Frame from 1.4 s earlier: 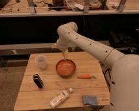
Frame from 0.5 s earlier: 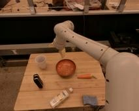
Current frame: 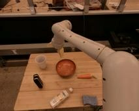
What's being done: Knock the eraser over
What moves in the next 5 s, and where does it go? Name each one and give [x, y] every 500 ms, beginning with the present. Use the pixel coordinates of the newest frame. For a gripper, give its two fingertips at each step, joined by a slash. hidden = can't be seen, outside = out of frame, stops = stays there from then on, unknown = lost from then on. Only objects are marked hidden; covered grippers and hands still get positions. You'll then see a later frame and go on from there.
robot's right gripper: [60, 56]/[48, 47] [58, 55]/[46, 47] [57, 55]/[45, 46] [56, 55]/[44, 46] [55, 55]/[42, 46] [54, 54]/[41, 46] [53, 54]/[40, 46] [52, 54]/[40, 46] [52, 54]/[39, 46] [51, 54]/[38, 47] [50, 55]/[37, 47]

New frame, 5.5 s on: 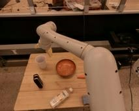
robot's right gripper: [49, 56]/[36, 48] [47, 56]/[34, 49] [45, 57]/[32, 50] [41, 59]/[27, 52] [37, 60]/[27, 56] [34, 63]/[26, 60] [32, 65]/[28, 64] [31, 67]/[29, 67] [35, 67]/[33, 66] [35, 68]/[34, 67] [35, 69]/[34, 69]

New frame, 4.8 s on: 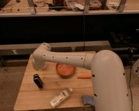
robot's right gripper: [35, 69]/[34, 68] [35, 70]/[34, 69] [35, 71]/[34, 70] [35, 71]/[34, 70] [35, 72]/[34, 71] [35, 72]/[34, 71] [35, 72]/[34, 71] stops

